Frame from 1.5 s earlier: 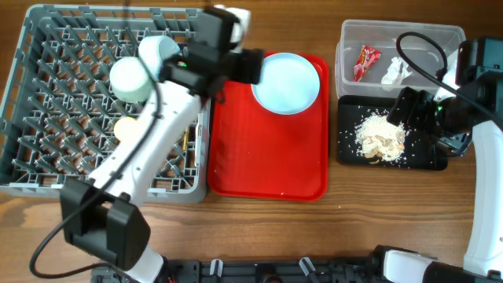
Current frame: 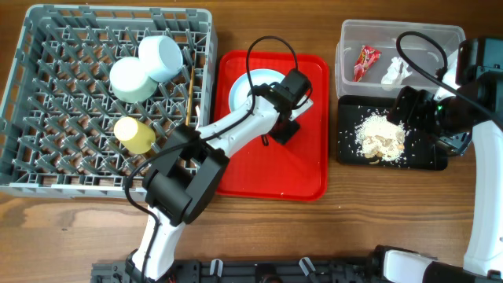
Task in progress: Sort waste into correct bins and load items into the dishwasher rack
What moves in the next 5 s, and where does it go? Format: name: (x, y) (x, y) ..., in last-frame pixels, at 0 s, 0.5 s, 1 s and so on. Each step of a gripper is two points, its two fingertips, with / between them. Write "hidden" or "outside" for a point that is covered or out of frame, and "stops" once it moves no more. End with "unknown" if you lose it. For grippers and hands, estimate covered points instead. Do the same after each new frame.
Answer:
light blue plate: (262, 98) (249, 96) (243, 76) (215, 62) (199, 57) (200, 56) (201, 66) (200, 79) stops
robot's left gripper: (279, 127)/(284, 133) (272, 121)/(272, 121) (272, 105)/(272, 105) (252, 67)/(252, 67) (216, 44)/(216, 44) (209, 44)/(209, 44) (212, 50)/(212, 50) (178, 54)/(208, 50) (139, 113)/(181, 104) (142, 130)/(184, 126) (139, 144)/(182, 144)
robot's right gripper: (389, 117)/(431, 137) (389, 117)/(431, 138) (389, 117)/(431, 138) (389, 118)/(431, 138) (389, 118)/(431, 138) (389, 118)/(431, 138) (389, 118)/(431, 139) (388, 109)/(430, 129) (336, 77)/(376, 81) (348, 121)/(390, 121) (356, 143)/(400, 142)

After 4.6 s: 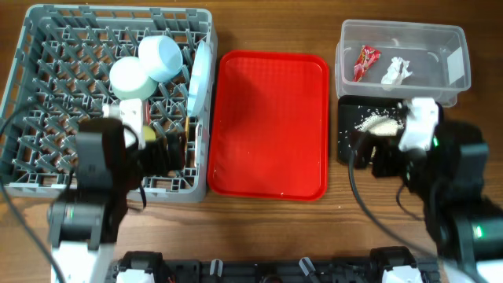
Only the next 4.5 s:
robot's left gripper: (141, 138)/(183, 135) (139, 144)/(182, 144) (139, 144)/(182, 144) (139, 145)/(182, 144) (139, 145)/(182, 144) (139, 145)/(182, 144) (139, 145)/(182, 144) (132, 158)/(176, 161) (136, 141)/(179, 146) (142, 148)/(183, 152)
robot's right gripper: (353, 133)/(396, 132) (355, 142)/(399, 141) (366, 141)/(414, 137) (354, 143)/(397, 134) (346, 149)/(387, 141) stops

